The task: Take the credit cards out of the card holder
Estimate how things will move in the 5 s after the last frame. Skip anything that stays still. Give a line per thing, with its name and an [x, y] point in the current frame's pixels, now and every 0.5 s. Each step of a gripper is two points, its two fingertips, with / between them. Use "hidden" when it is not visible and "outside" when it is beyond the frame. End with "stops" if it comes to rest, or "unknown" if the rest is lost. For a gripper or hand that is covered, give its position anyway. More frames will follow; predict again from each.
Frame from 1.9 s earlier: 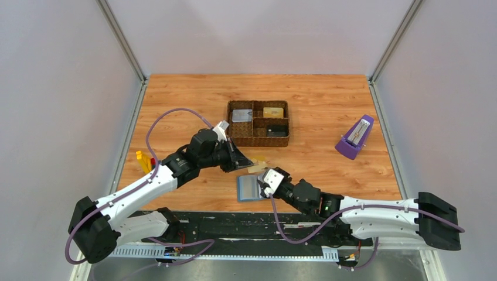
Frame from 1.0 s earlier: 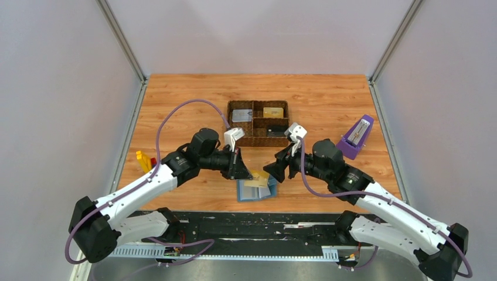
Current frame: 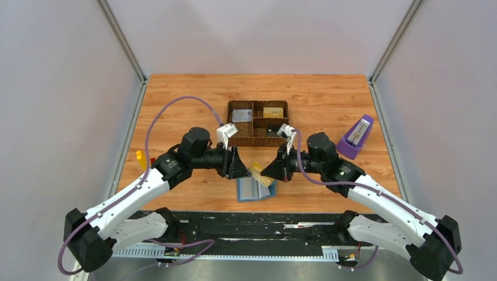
first gold credit card: [262, 174] [263, 157] [264, 152] [266, 149] [264, 163] [261, 175] [260, 177] [261, 166] [264, 145] [267, 138] [268, 137]
robot's left gripper: [246, 171]/[251, 174] [249, 160]/[255, 162] [257, 156]/[262, 158] [262, 156]/[262, 156] [260, 167]/[260, 167] [255, 181]/[255, 181] [254, 182]/[254, 182] [242, 164]/[247, 167] [249, 153]/[254, 154] [259, 144]/[261, 143] [261, 141]/[261, 141]
robot's right gripper: [261, 172]/[261, 172] [265, 155]/[265, 155] [267, 147]/[268, 147] [268, 148]/[268, 148] [270, 155]/[275, 150] [262, 162]/[266, 153] [261, 168]/[261, 167] [265, 154]/[265, 154] [273, 136]/[273, 136] [277, 131]/[278, 131] [280, 133]/[280, 133]

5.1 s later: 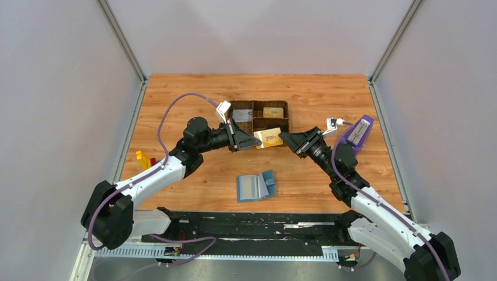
first gold credit card: [269, 137] [270, 129] [271, 128] [273, 128] [274, 128] [276, 127] [277, 128] [276, 129] [273, 130] stops
robot's left gripper: [260, 141]/[260, 141] [264, 129]/[264, 129] [267, 130]/[267, 130] [269, 129]/[269, 129] [271, 129]/[271, 129] [273, 128]/[273, 128] [273, 128]/[274, 127] [271, 128]/[275, 126] [266, 130]/[273, 128] [265, 130]/[272, 128] [261, 124]/[271, 122]
robot's right gripper: [280, 133]/[281, 134] [278, 136]/[288, 136] [283, 142]/[295, 139] [284, 142]/[298, 138] [283, 141]/[297, 138] [284, 140]/[298, 138] [284, 140]/[298, 137] [285, 140]/[299, 137] [285, 140]/[299, 137] [285, 140]/[299, 137] [282, 142]/[296, 142]

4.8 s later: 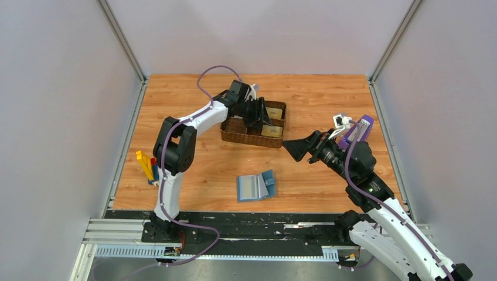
robot's left gripper: [262, 127]/[271, 124] [252, 125]/[262, 123] [232, 163]/[241, 161] [217, 164]/[227, 164] [214, 168]/[224, 167] [215, 171]/[225, 170] [220, 173]/[229, 172] [230, 179]/[236, 177] [236, 177]/[241, 176] [241, 177]/[245, 176] [242, 177]/[246, 176]
robot's right gripper: [283, 141]/[297, 139] [278, 151]/[286, 152] [260, 177]/[266, 177] [240, 181]/[255, 180] [244, 184]/[263, 184] [242, 185]/[260, 184] [246, 184]/[257, 184] [246, 184]/[257, 183] [253, 182]/[260, 182] [263, 184]/[267, 184] [265, 181]/[274, 181]

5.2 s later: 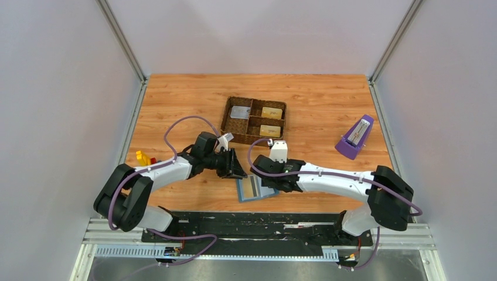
robot's left gripper: [243, 177]/[247, 176] [244, 177]/[247, 176] [242, 180]/[244, 180] [241, 183]/[241, 182] [240, 184]/[240, 184] [240, 185]/[240, 185] [241, 185]/[241, 185] [242, 185]/[242, 185] [241, 185]/[242, 185] [244, 182]/[244, 182] [246, 182]/[246, 182]
robot's right gripper: [267, 179]/[277, 179] [251, 176]/[256, 175] [257, 182]/[260, 182] [257, 184]/[260, 184] [256, 184]/[259, 184] [256, 185]/[258, 185] [257, 186]/[258, 186] [261, 186]/[261, 186] stops

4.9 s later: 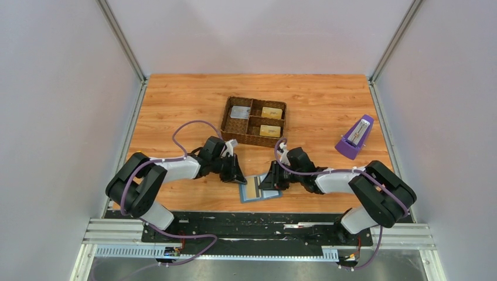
second gold credit card: [253, 188] [254, 187] [254, 187] [256, 186] [262, 174] [258, 169] [258, 168] [259, 167] [259, 168] [258, 173] [258, 179]
robot's left gripper: [246, 182]/[246, 182] [246, 183]/[246, 182] [246, 182]/[246, 182] [246, 183]/[246, 183] [244, 175]/[248, 175] [243, 168]/[252, 164] [247, 165]/[253, 158] [252, 162]/[252, 162] [251, 167]/[251, 167] [252, 168]/[252, 168] [251, 177]/[251, 177]
robot's right gripper: [259, 186]/[262, 187] [258, 185]/[260, 186] [258, 185]/[258, 186] [262, 184]/[262, 184] [267, 173]/[268, 173] [263, 169]/[264, 168] [261, 168]/[261, 167] [258, 173]/[259, 170] [261, 181]/[269, 166] [260, 174]/[271, 158] [258, 176]/[265, 164]

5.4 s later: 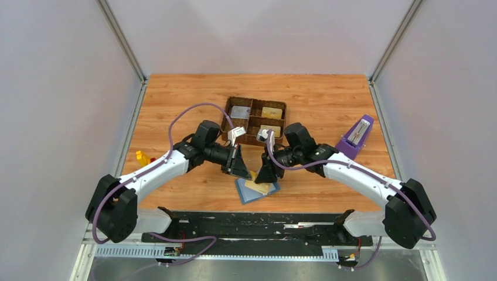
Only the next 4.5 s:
second gold credit card: [258, 183] [256, 183] [256, 172] [259, 161] [261, 159] [259, 168] [256, 176] [256, 177] [257, 165] [264, 153]
robot's left gripper: [251, 178]/[251, 178] [249, 174]/[253, 174] [250, 164]/[255, 163] [253, 160]/[256, 159] [259, 158]/[259, 158] [256, 167]/[256, 167] [254, 176]/[254, 176] [252, 177]/[253, 177] [245, 161]/[249, 162] [250, 153]/[253, 152]
robot's right gripper: [255, 180]/[257, 176] [255, 180]/[256, 179] [254, 165]/[255, 165] [262, 156]/[262, 156] [263, 156]/[265, 157] [269, 159]/[274, 154] [262, 167]/[265, 163] [259, 167]/[259, 167] [263, 157]/[263, 157] [274, 148]/[274, 148]

